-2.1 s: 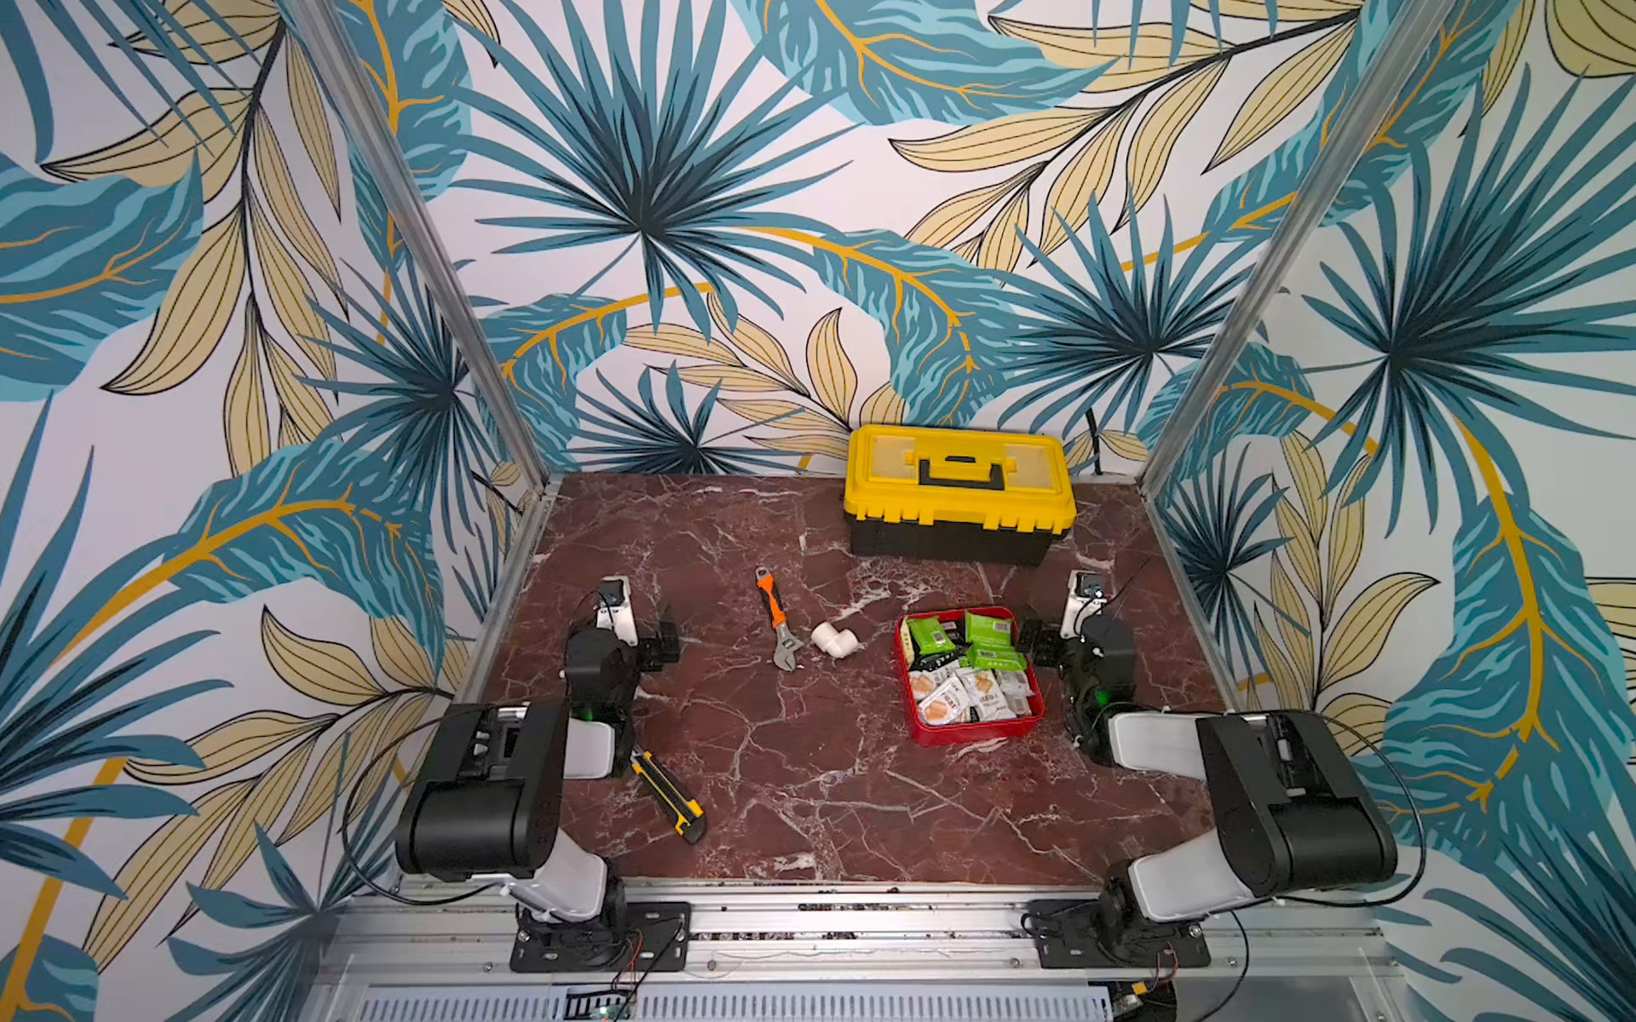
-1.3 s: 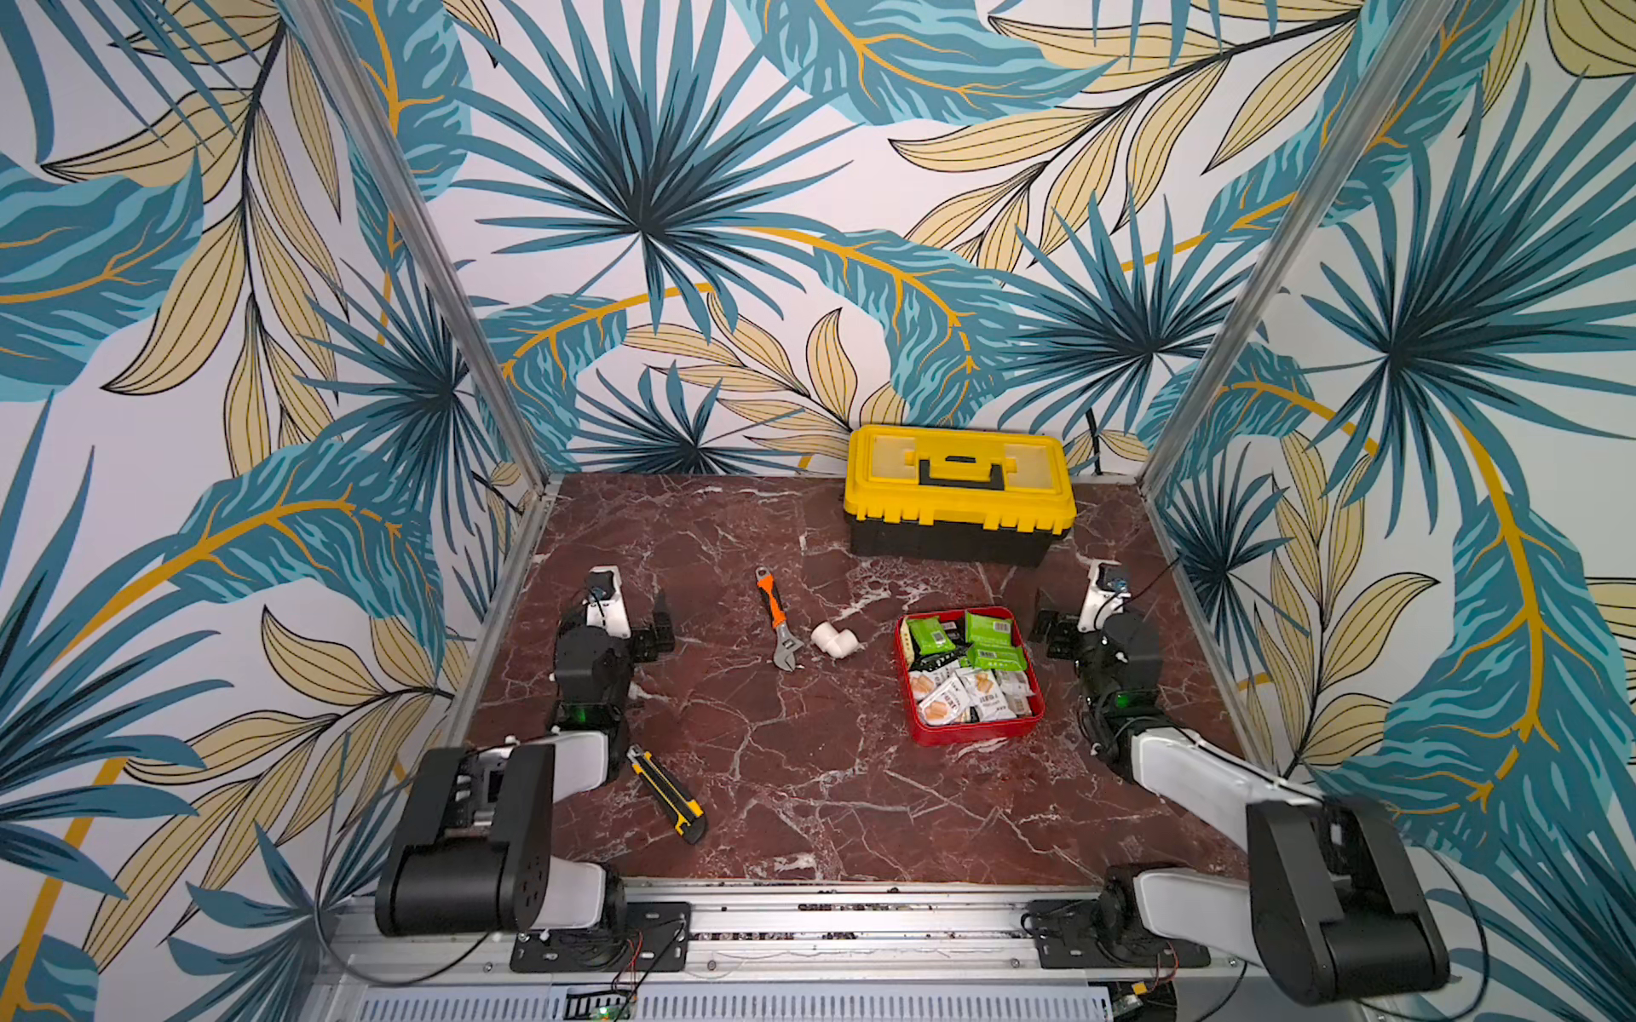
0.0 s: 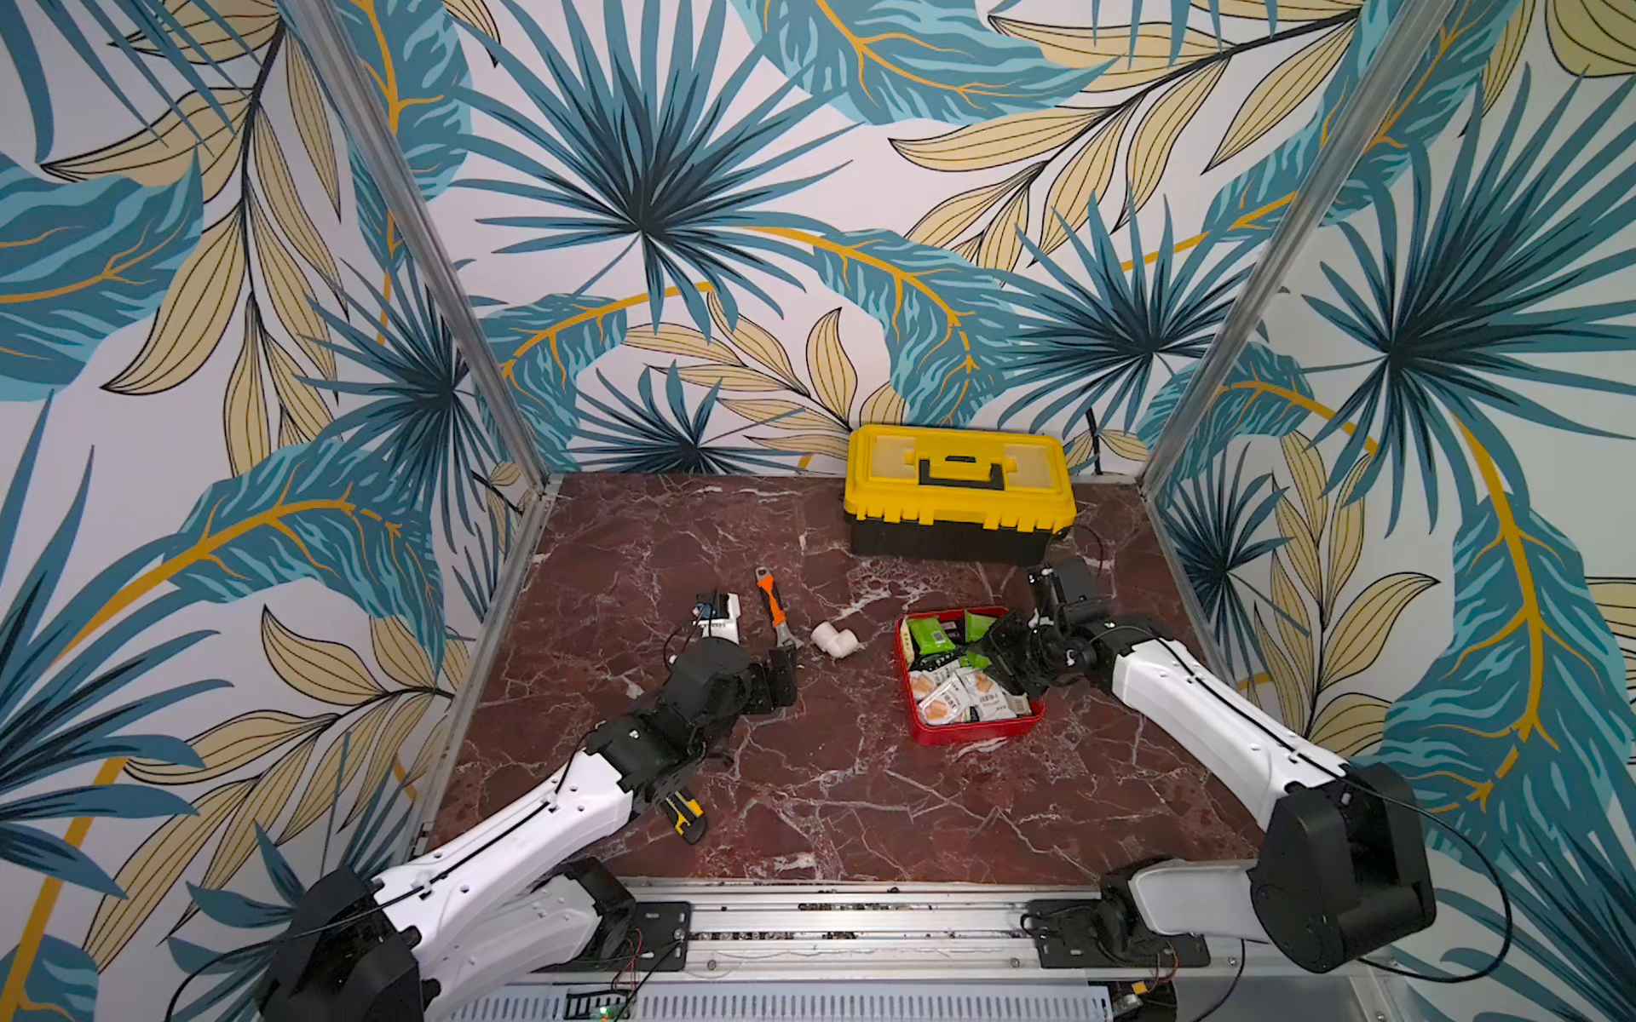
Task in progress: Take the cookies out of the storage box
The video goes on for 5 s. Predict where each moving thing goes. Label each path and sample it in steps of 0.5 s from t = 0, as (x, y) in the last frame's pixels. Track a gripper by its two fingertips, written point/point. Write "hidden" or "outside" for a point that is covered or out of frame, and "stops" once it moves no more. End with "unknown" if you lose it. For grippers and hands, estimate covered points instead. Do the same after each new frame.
black cookie packet: (936, 659) (936, 659) (936, 659) (936, 659) (943, 659) (951, 657) (803, 703) (758, 745) (752, 759) stops
left gripper: (795, 646)/(769, 649) (798, 631)/(772, 639) (792, 626)/(769, 634) (795, 623)/(772, 631) (792, 616)/(769, 623) (782, 669)/(762, 634) (752, 710)/(726, 675) (734, 746)/(712, 710) (781, 733)/(762, 697) (863, 697)/(847, 661) (934, 668)/(921, 637)
right gripper: (982, 649)/(999, 626) (961, 641)/(977, 621) (956, 641)/(969, 626) (959, 641)/(964, 634) (964, 641)/(966, 634) (961, 631)/(966, 623) (803, 672)/(808, 664) (763, 714)/(768, 703) (829, 697)/(839, 681) (950, 646)/(962, 623) (1015, 656)/(1030, 625)

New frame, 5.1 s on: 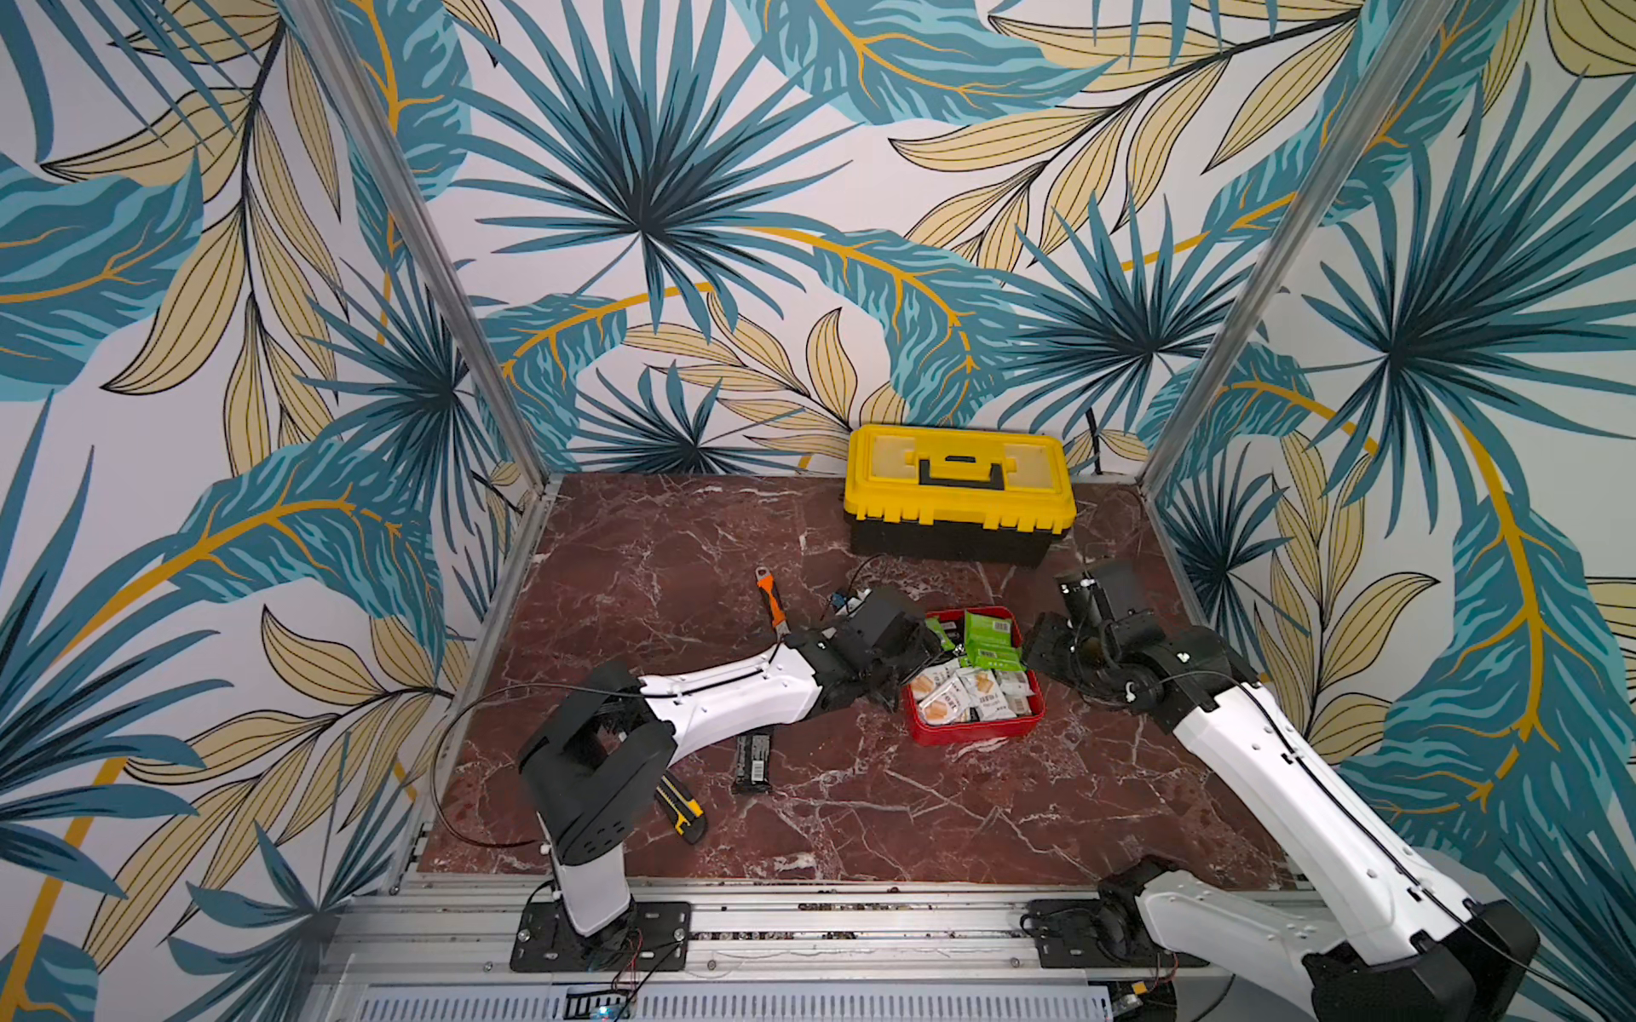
green cookie packet: (930, 639) hidden hidden hidden hidden hidden (824, 717) (808, 745) (795, 770) stops
left gripper: (943, 664)/(930, 634) (951, 656)/(936, 631) (948, 650)/(937, 634) (945, 645)/(938, 637) (943, 643)/(938, 638) (900, 672)/(894, 666) (829, 726)/(821, 719) (813, 752)/(806, 743) (804, 773)/(794, 759) (835, 733)/(824, 703) (902, 687)/(890, 657)
right gripper: (1022, 659)/(1038, 626) (1033, 670)/(1051, 635) (1035, 672)/(1053, 636) (1037, 672)/(1055, 636) (1039, 671)/(1057, 636) (1027, 665)/(1044, 632) (1010, 662)/(1028, 629) (996, 663)/(1016, 630) (983, 664)/(1004, 631) (971, 663)/(986, 630) (990, 648)/(1004, 616)

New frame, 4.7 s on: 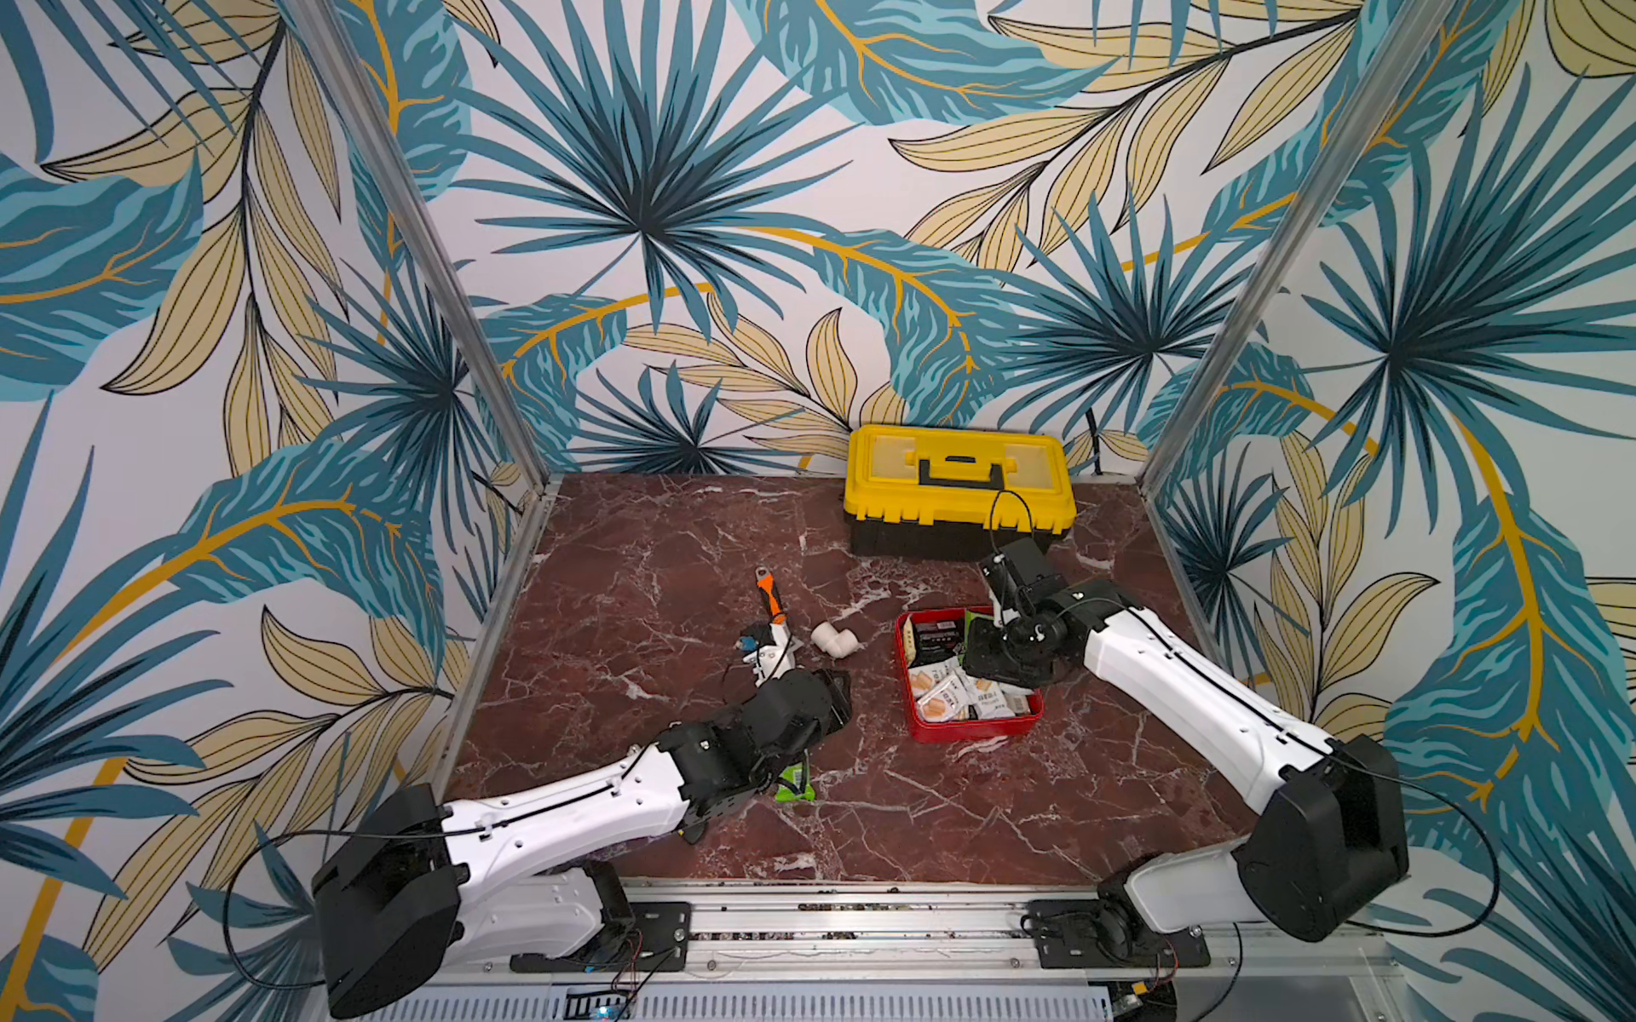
left gripper: (851, 708)/(841, 675) (946, 669)/(933, 641) (976, 644)/(963, 620) (986, 637)/(975, 614) (987, 630)/(981, 617) (987, 627)/(982, 617) (987, 624)/(982, 616) (987, 623)/(982, 616) (989, 621)/(982, 616) (992, 623)/(974, 613) (911, 629)/(879, 628)
right gripper: (964, 662)/(977, 629) (1012, 636)/(1028, 606) (1034, 666)/(1051, 635) (1034, 668)/(1054, 637) (1031, 667)/(1051, 636) (1029, 658)/(1043, 625) (1028, 646)/(1034, 611) (1023, 635)/(1026, 603) (1015, 625)/(1018, 599) (1007, 611)/(1010, 603) (983, 618)/(986, 610)

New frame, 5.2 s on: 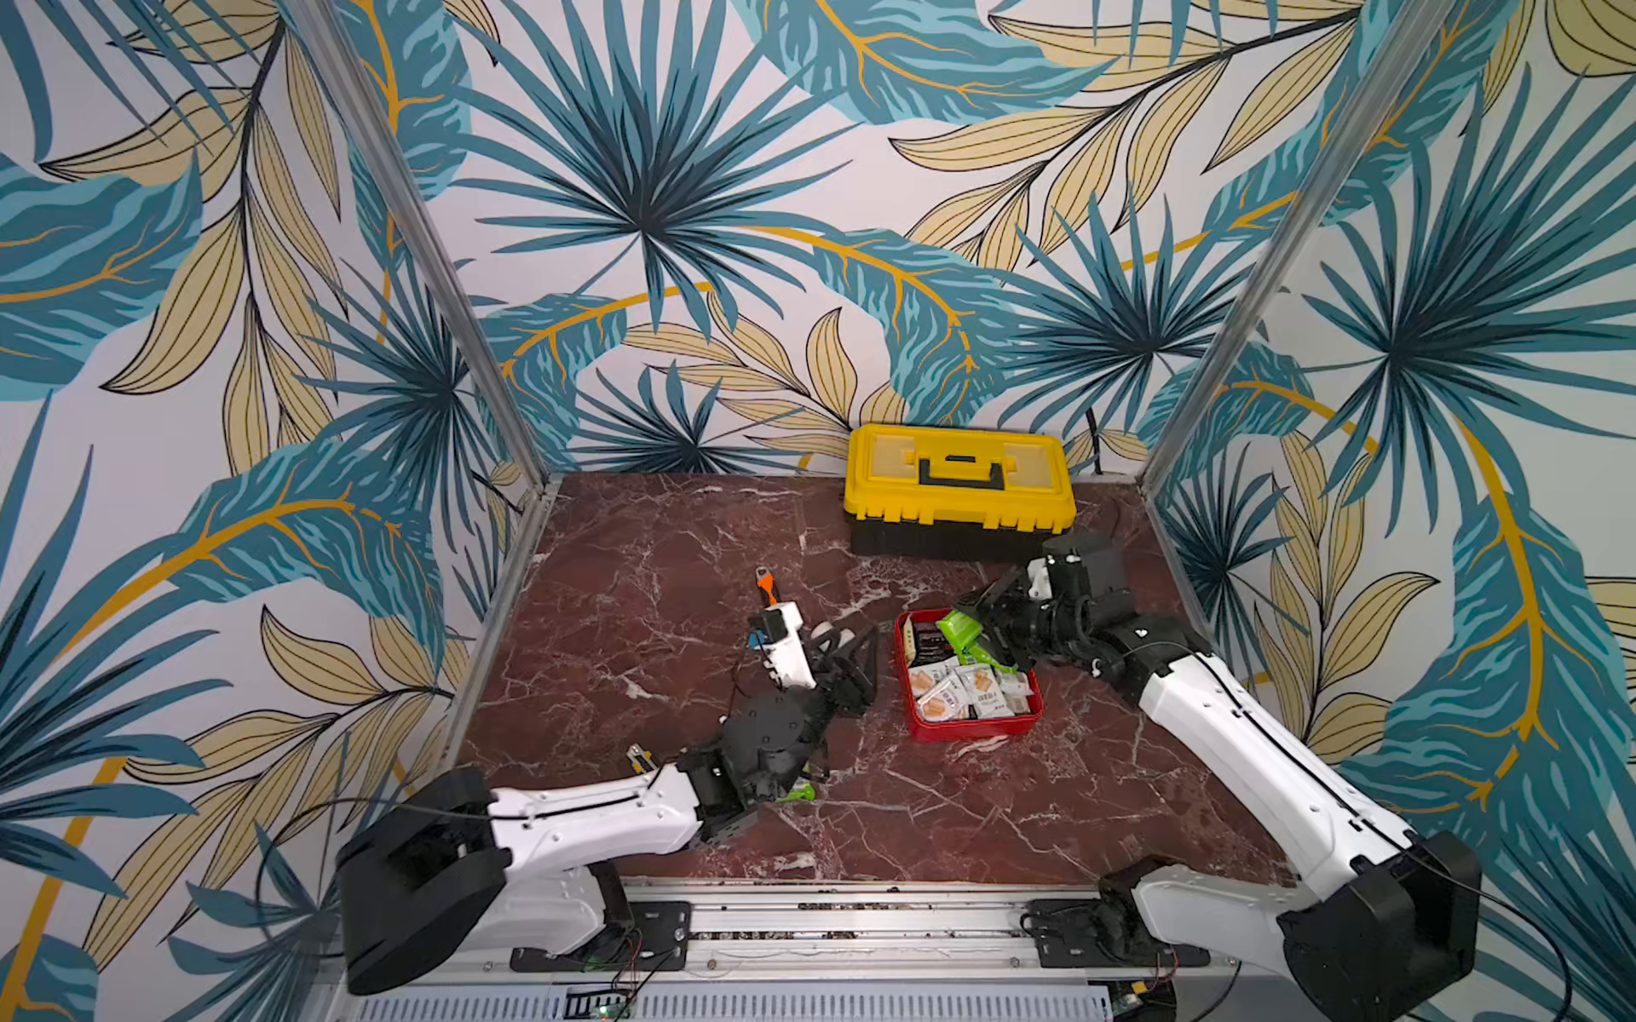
green cookie packet: (961, 631) (859, 726) (840, 759) stops
left gripper: (879, 631)/(841, 634) (764, 687)/(744, 662) (752, 715)/(724, 684) (741, 726)/(713, 695) (764, 726)/(739, 690) (838, 698)/(818, 677) (884, 695)/(867, 669) stops
right gripper: (974, 621)/(977, 613) (856, 715)/(867, 715) (832, 752)/(847, 751) (823, 754)/(854, 751) (823, 723)/(862, 723) (961, 664)/(989, 664) (930, 644)/(959, 644) (909, 633)/(936, 635) (903, 631)/(927, 634) stops

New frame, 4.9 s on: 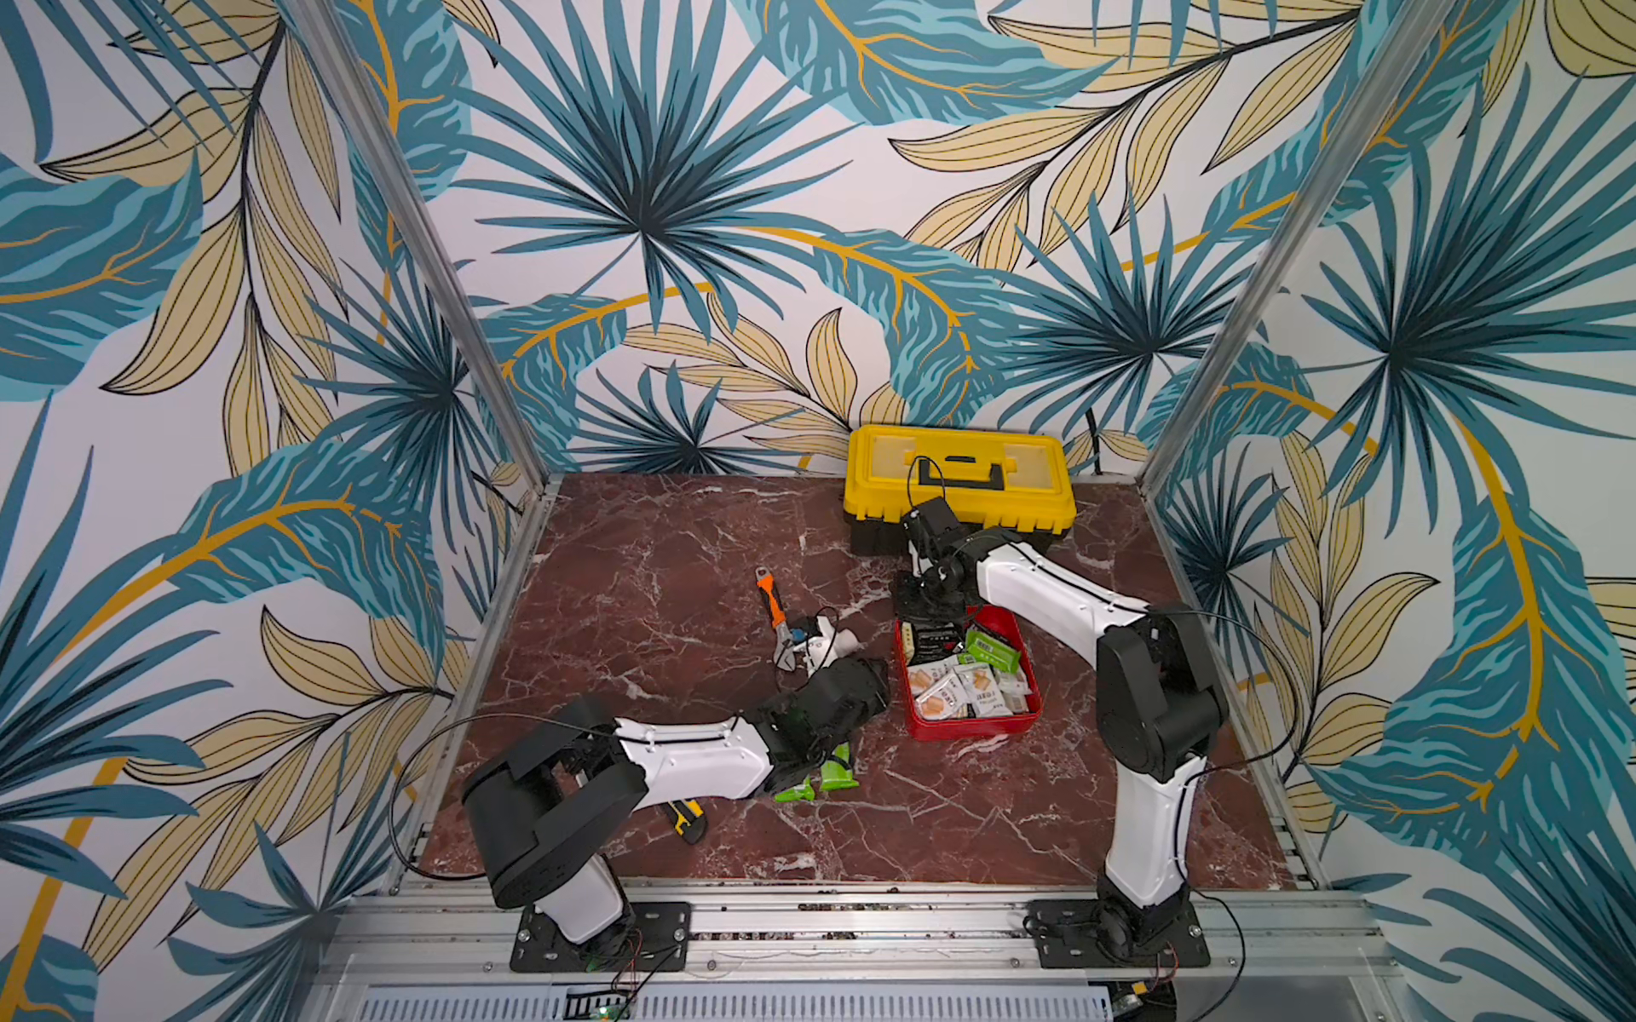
pale yellow cookie packet: (907, 641) (907, 641) (907, 641) (907, 641) (907, 641) (907, 639) (910, 628) (882, 658) (850, 693) (839, 695) (827, 697)
left gripper: (889, 687)/(872, 662) (888, 689)/(870, 664) (887, 690)/(869, 664) (885, 690)/(867, 664) (882, 692)/(864, 667) (875, 690)/(857, 665) (823, 677)/(803, 651) (776, 705)/(753, 677) (735, 737)/(710, 707) (763, 724)/(740, 695) (791, 710)/(770, 684)
right gripper: (900, 623)/(918, 626) (900, 623)/(918, 626) (900, 623)/(918, 626) (904, 631)/(915, 633) (905, 629)/(913, 629) (905, 624)/(913, 624) (912, 608)/(919, 608) (879, 639)/(888, 639) (845, 674)/(856, 674) (868, 660)/(888, 661) (892, 646)/(921, 648)

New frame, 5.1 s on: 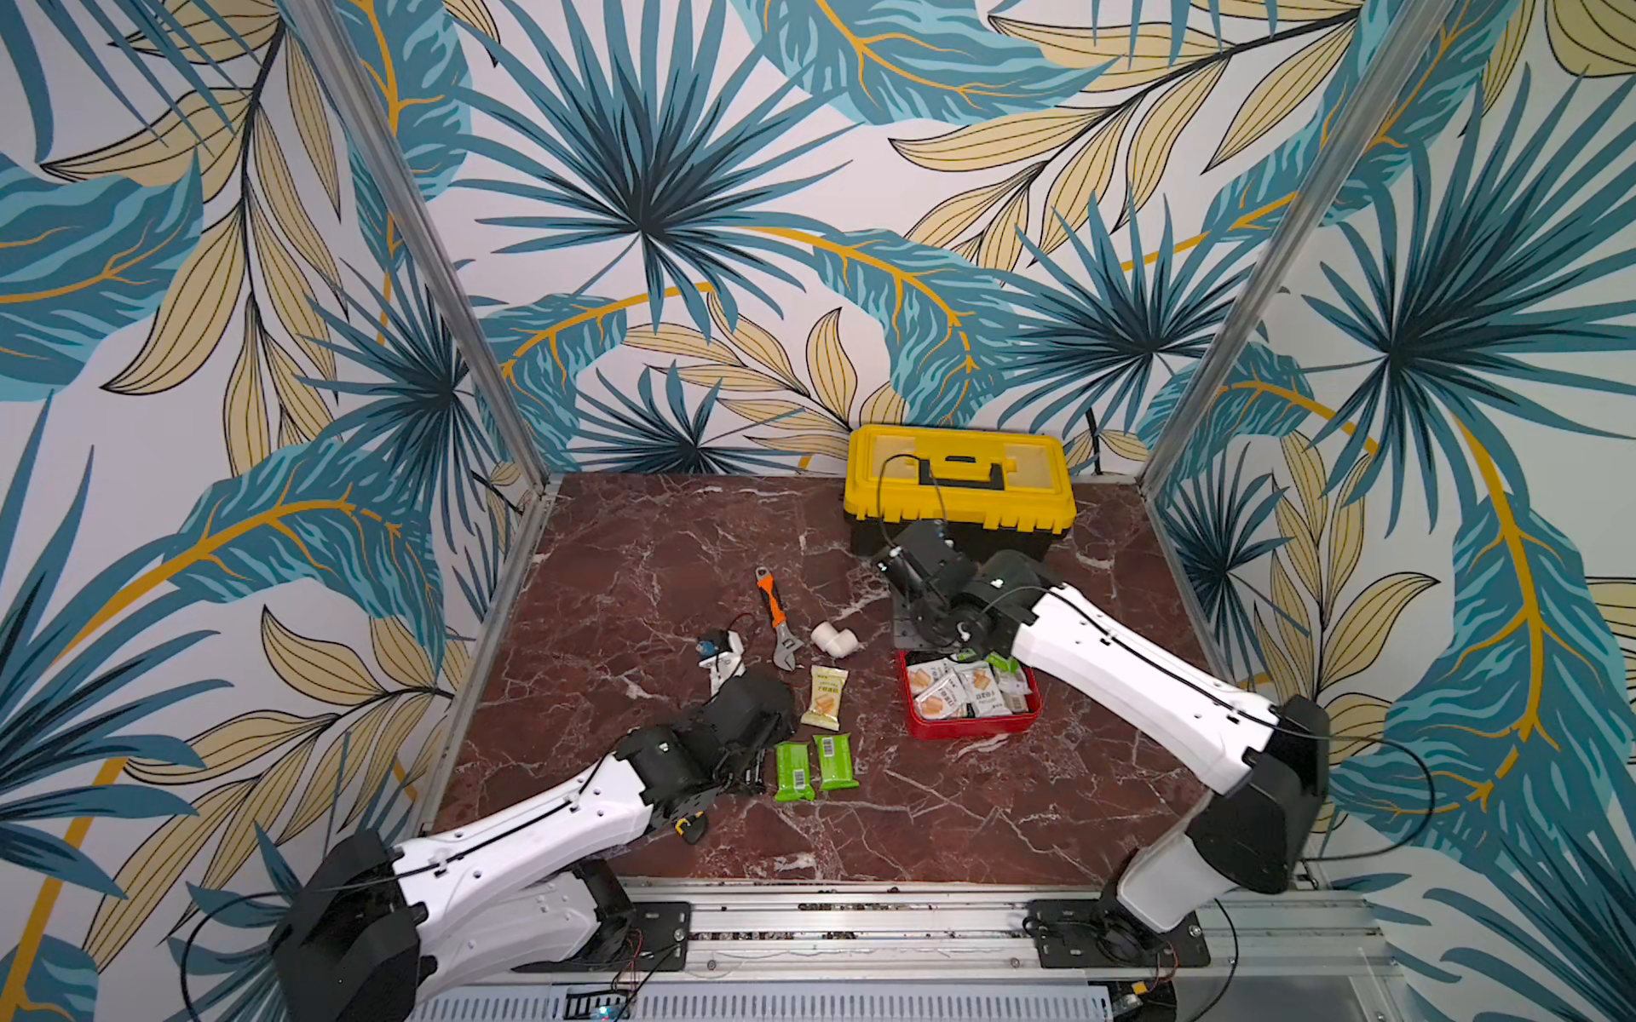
left gripper: (795, 708)/(774, 682) (852, 683)/(835, 662) (908, 658)/(895, 642) (950, 637)/(940, 625) (933, 630)/(924, 618) (916, 622)/(908, 612) (879, 638)/(861, 614) (845, 663)/(827, 635) stops
right gripper: (895, 644)/(925, 646) (941, 659)/(966, 648) (988, 675)/(1006, 650) (1021, 686)/(1034, 651) (1003, 678)/(1017, 646) (985, 671)/(1000, 642) (952, 649)/(976, 638) (924, 643)/(954, 642) (917, 645)/(943, 645) stops

